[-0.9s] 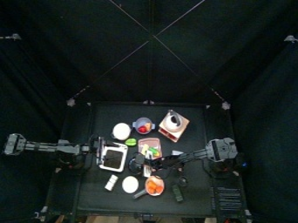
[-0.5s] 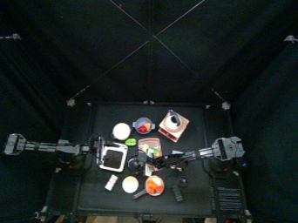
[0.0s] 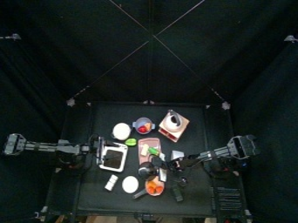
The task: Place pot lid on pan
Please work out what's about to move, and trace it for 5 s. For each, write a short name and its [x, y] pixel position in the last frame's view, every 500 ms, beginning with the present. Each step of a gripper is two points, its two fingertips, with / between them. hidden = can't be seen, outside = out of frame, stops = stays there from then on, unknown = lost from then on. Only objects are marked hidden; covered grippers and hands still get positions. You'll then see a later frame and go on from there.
dark transparent pot lid: [148, 170] [154, 185] [154, 185] [154, 186] [154, 185] [154, 185] [154, 184] [154, 183] [155, 184] [155, 177] [158, 169]
robot's right gripper: [147, 174]/[147, 167] [155, 187]/[153, 180] [154, 190]/[153, 183] [154, 190]/[152, 183] [155, 189]/[153, 182] [155, 189]/[154, 182] [155, 188]/[154, 181] [155, 189]/[154, 181] [156, 188]/[155, 180] [156, 178]/[157, 172] [158, 170]/[160, 164]

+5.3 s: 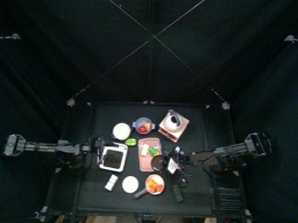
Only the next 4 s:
dark transparent pot lid: [159, 163] [160, 161] [158, 177] [155, 184] stops
robot's right gripper: [159, 164]/[162, 159] [161, 163]/[164, 157] [159, 180]/[160, 173] [156, 190]/[156, 182] stops

